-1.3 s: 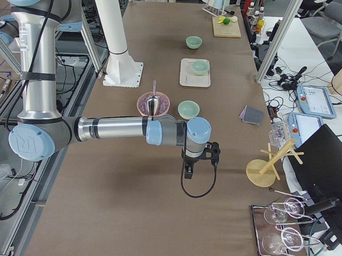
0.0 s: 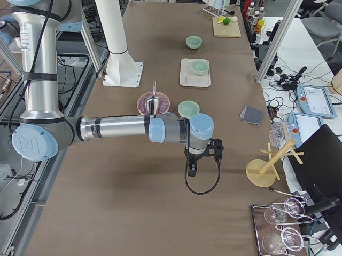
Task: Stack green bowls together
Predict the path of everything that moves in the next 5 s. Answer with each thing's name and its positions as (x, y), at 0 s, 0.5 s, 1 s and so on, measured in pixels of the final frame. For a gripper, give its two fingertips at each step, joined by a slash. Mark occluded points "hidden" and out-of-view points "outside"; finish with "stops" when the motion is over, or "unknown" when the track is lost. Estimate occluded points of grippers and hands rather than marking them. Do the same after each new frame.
robot's left gripper: outside outside outside outside outside outside outside outside/(199, 2) (202, 4)/(202, 8) (202, 16)/(203, 21) (199, 28)/(200, 33)
robot's right gripper: (191, 154)/(191, 172) (192, 153)/(191, 171) (192, 153)/(191, 171) (192, 153)/(192, 172) (194, 151)/(194, 169) (194, 150)/(195, 169) (196, 146)/(197, 165) (203, 133)/(205, 150) (210, 120)/(213, 135) (210, 110)/(212, 123) (209, 107)/(211, 120)

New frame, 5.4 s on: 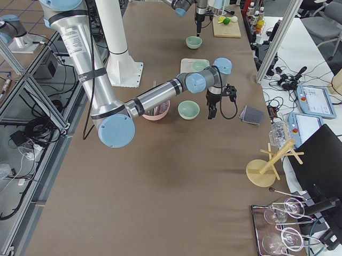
robot's left gripper: (196, 32)/(196, 37) (193, 34)/(193, 38) (193, 35)/(193, 38) (193, 37)/(192, 39) (192, 38)/(192, 39) (192, 38)/(192, 39) (193, 36)/(193, 37) (196, 36)/(196, 37) stops
robot's right gripper: (208, 106)/(210, 118) (207, 104)/(209, 117) (207, 104)/(208, 116) (207, 104)/(208, 116) (207, 104)/(208, 116) (207, 104)/(208, 116) (207, 104)/(208, 116) (204, 105)/(205, 117) (197, 107)/(198, 119) (191, 111)/(193, 122) (191, 114)/(191, 121)

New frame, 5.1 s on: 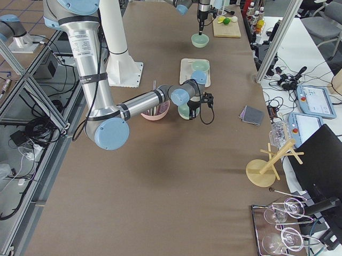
green bowl: (200, 41) (201, 41) (201, 41) (202, 42) (202, 47) (202, 52) (202, 57) (202, 60) (202, 61) stops
green bowl: (189, 110) (191, 105) (194, 101) (197, 97) (198, 96) (199, 94) stops
robot's left gripper: (198, 36)/(198, 36) (198, 35)/(198, 36) (198, 35)/(198, 36) (200, 37)/(200, 37) (199, 43)/(199, 44) (198, 50)/(199, 50) (199, 55)/(199, 55) (199, 56)/(199, 56) stops
robot's right gripper: (191, 115)/(191, 120) (191, 117)/(191, 118) (192, 111)/(192, 112) (197, 104)/(197, 105) (199, 103)/(199, 104) (200, 101)/(200, 101) stops

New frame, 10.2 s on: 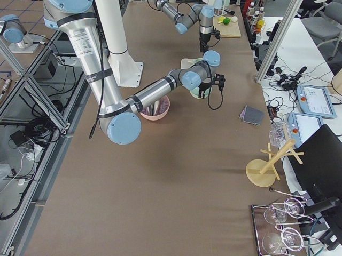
green bowl: (200, 90) (200, 80) (201, 71) (201, 61) (201, 60) (201, 60) (202, 59) (202, 60) stops
robot's left gripper: (200, 54)/(202, 59) (201, 44)/(203, 49) (200, 36)/(202, 41) stops
robot's right gripper: (200, 97)/(200, 97) (201, 87)/(201, 88) (198, 75)/(198, 75) (200, 68)/(199, 68) (202, 67)/(202, 67) stops

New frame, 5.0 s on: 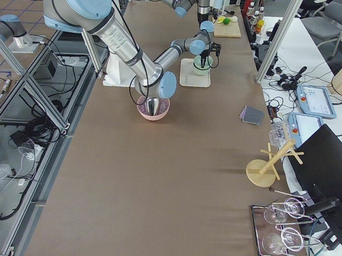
robot's left gripper: (199, 35)/(200, 40) (199, 35)/(201, 40) (199, 35)/(200, 40) (199, 35)/(201, 40) (199, 35)/(201, 40) (199, 35)/(201, 40) (199, 35)/(201, 40) (199, 35)/(201, 40) (199, 35)/(201, 40) (202, 30)/(203, 35) (205, 18)/(206, 23)
robot's right gripper: (202, 67)/(202, 68) (202, 68)/(202, 68) (202, 68)/(202, 69) (202, 68)/(202, 69) (202, 69)/(202, 69) (202, 69)/(202, 70) (202, 69)/(202, 70) (202, 69)/(202, 70) (202, 64)/(202, 72) (202, 66)/(201, 75) (203, 79)/(204, 88)

